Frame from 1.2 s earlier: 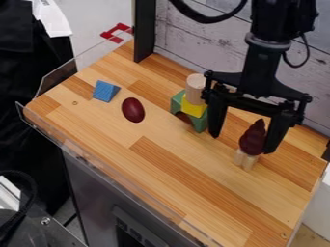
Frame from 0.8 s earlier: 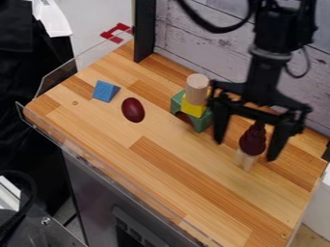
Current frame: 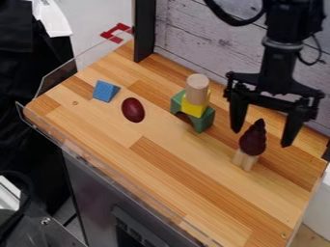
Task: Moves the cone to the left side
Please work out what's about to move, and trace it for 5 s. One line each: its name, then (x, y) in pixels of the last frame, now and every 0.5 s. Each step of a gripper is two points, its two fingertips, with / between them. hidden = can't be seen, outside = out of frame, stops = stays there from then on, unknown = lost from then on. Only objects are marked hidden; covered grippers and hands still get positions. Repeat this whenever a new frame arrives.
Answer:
dark red ridged cone: (253, 139) (253, 139) (257, 140) (257, 141) (219, 112) (173, 76) (126, 40) (145, 61) (151, 75) (151, 82) (150, 84)
black robot gripper: (236, 133)/(285, 147) (239, 130)/(286, 142) (247, 135)/(277, 143) (248, 137)/(270, 143) (210, 109)/(231, 112) (163, 75)/(182, 74) (117, 40)/(134, 35) (135, 59)/(154, 56) (141, 73)/(160, 70) (137, 79)/(165, 76) (126, 61)/(166, 56)

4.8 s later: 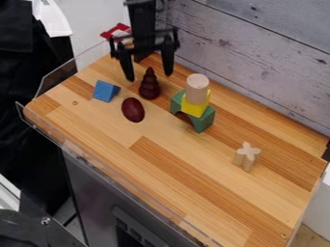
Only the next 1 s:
black robot gripper: (131, 81)/(169, 76) (131, 47)/(176, 45) (188, 82)/(241, 91)

